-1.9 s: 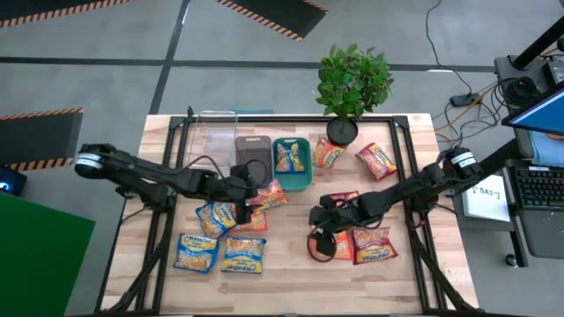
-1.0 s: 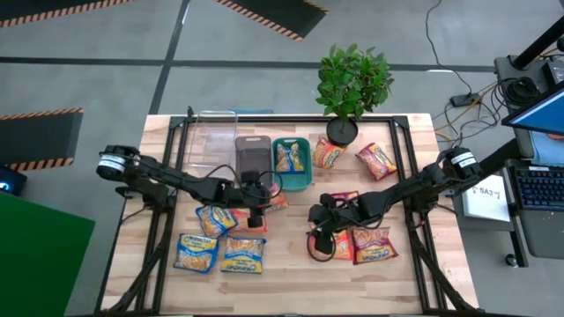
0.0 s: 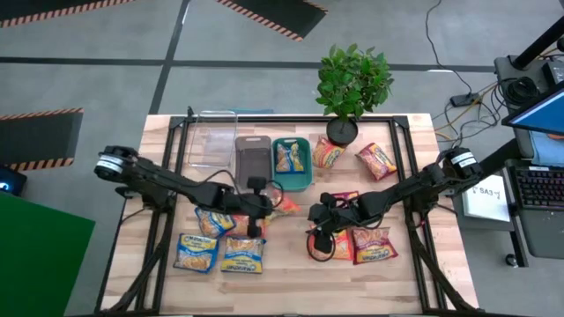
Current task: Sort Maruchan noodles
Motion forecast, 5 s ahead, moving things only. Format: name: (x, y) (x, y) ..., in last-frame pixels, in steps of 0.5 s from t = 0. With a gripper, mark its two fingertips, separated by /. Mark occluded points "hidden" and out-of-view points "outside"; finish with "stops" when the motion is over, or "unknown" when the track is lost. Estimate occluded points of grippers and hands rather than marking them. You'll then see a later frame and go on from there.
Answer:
orange noodle packet: (280, 204) (265, 165) (256, 142) (256, 146) (256, 146) (253, 148) stops
maroon noodle packet: (345, 209) (345, 209) (345, 209) (345, 209) (345, 209) (345, 209) (345, 209) (345, 209) (345, 209) (344, 209) (330, 211)
robot's left gripper: (276, 207)/(276, 207) (255, 151)/(255, 151) (251, 146)/(251, 146) (254, 148)/(254, 148) (254, 144)/(255, 150) (261, 166)/(263, 176) (263, 216)/(263, 226) stops
robot's right gripper: (306, 232)/(307, 221) (306, 232)/(307, 221) (305, 233)/(306, 221) (305, 232)/(306, 221) (305, 233)/(306, 221) (304, 233)/(306, 222) (300, 231)/(302, 220) (300, 230)/(302, 219) (332, 222)/(335, 217) (346, 219)/(346, 219) (305, 225)/(305, 225)

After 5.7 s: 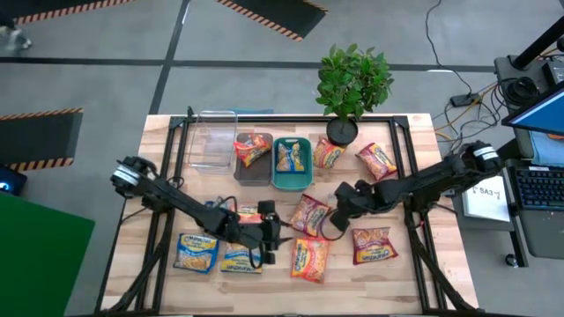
maroon noodle packet: (310, 215) (311, 215) (311, 214) (311, 214) (311, 213) (309, 213) (306, 214) (298, 211) (276, 192) (246, 157) (217, 122)
robot's left gripper: (292, 226)/(293, 237) (296, 228)/(297, 238) (296, 230)/(296, 232) (297, 228)/(297, 228) (297, 223)/(297, 223) (295, 224)/(295, 224) (296, 225)/(296, 225) (281, 215)/(281, 215) (254, 190)/(254, 190) (229, 176)/(229, 176) (223, 174)/(223, 174)
robot's right gripper: (336, 207)/(336, 207) (336, 206)/(338, 205) (327, 210)/(336, 204) (325, 206)/(335, 200) (319, 212)/(328, 205) (306, 219)/(312, 212) (301, 218)/(304, 214) (302, 214)/(302, 213) (276, 181)/(276, 180) (242, 127)/(243, 125) (219, 122)/(220, 120)

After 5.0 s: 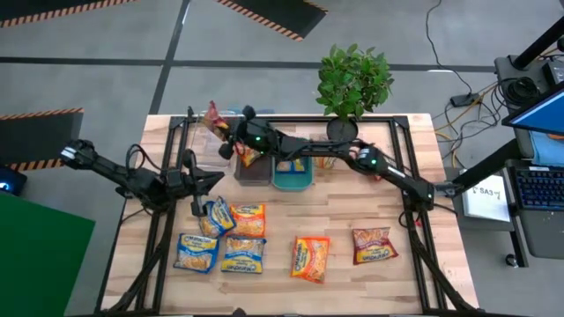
orange noodle packet: (246, 220) (246, 220) (246, 220) (246, 220) (246, 220) (246, 220) (246, 220) (246, 220) (247, 222) (250, 224) (251, 199)
maroon noodle packet: (217, 122) (222, 134) (226, 145) stops
robot's left gripper: (223, 174)/(223, 174) (225, 175)/(225, 175) (225, 175)/(225, 175) (226, 171)/(226, 171) (230, 168)/(230, 168) (246, 194)/(246, 194) (245, 217)/(245, 217) (241, 215)/(242, 221) (244, 216)/(245, 226) (246, 220)/(246, 220) (252, 199)/(252, 199)
robot's right gripper: (219, 122)/(220, 120) (221, 124)/(222, 122) (226, 127)/(230, 121) (239, 148)/(240, 143) (273, 189)/(273, 188) (291, 211)/(291, 211) (301, 206)/(301, 206) stops

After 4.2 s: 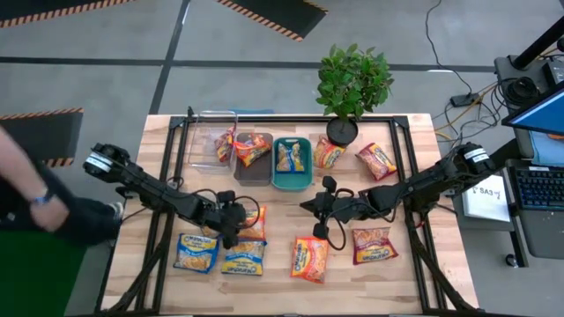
orange noodle packet: (248, 223) (251, 225) (251, 182) (254, 165) stops
robot's left gripper: (244, 217)/(245, 225) (250, 219)/(250, 219) (249, 178)/(249, 178) (252, 161)/(252, 161) (253, 160)/(253, 162) (246, 168)/(246, 170) (250, 164)/(250, 164) (250, 169)/(250, 169) (257, 160)/(257, 160) (265, 183)/(265, 183) (264, 186)/(264, 186)
robot's right gripper: (300, 206)/(300, 206) (300, 206)/(300, 206) (300, 206)/(300, 206) (300, 206)/(300, 206) (300, 206)/(300, 206) (300, 206)/(300, 206) (300, 206)/(300, 206) (300, 206)/(300, 206) (312, 216)/(312, 216) (336, 215)/(336, 215) (336, 177)/(336, 177)

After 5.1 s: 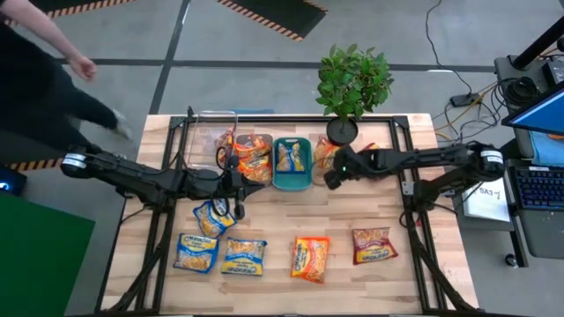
orange noodle packet: (328, 152) (328, 152) (328, 154) (326, 156) (321, 154) (307, 156) (294, 158) (278, 160) (261, 162) (245, 164) (240, 161)
maroon noodle packet: (376, 161) (376, 161) (376, 161) (374, 162) (364, 161) stops
robot's left gripper: (264, 186)/(264, 186) (263, 187)/(263, 187) (257, 160)/(257, 160) (258, 157)/(258, 157) (259, 156)/(259, 156) (253, 157)/(253, 157) (238, 152)/(238, 152) (229, 150)/(229, 150) stops
robot's right gripper: (335, 170)/(335, 170) (337, 166)/(340, 165) (327, 157)/(339, 153) (321, 156)/(332, 152) (315, 156)/(320, 154) (317, 154)/(317, 154) (308, 155)/(308, 155) (269, 155)/(269, 154) (245, 154)/(245, 154) (242, 165)/(243, 164) (245, 159)/(249, 155)

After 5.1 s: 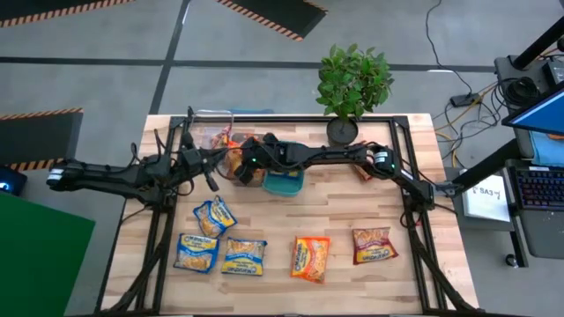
robot's right gripper: (243, 156)/(248, 151) (244, 155)/(245, 155) (250, 160)/(250, 160) (249, 160)/(253, 155) (244, 152)/(246, 149) (246, 158)/(246, 158) (244, 154)/(244, 154) (242, 154)/(242, 154) (243, 157)/(243, 157) (253, 167)/(253, 167) (287, 184)/(287, 184)

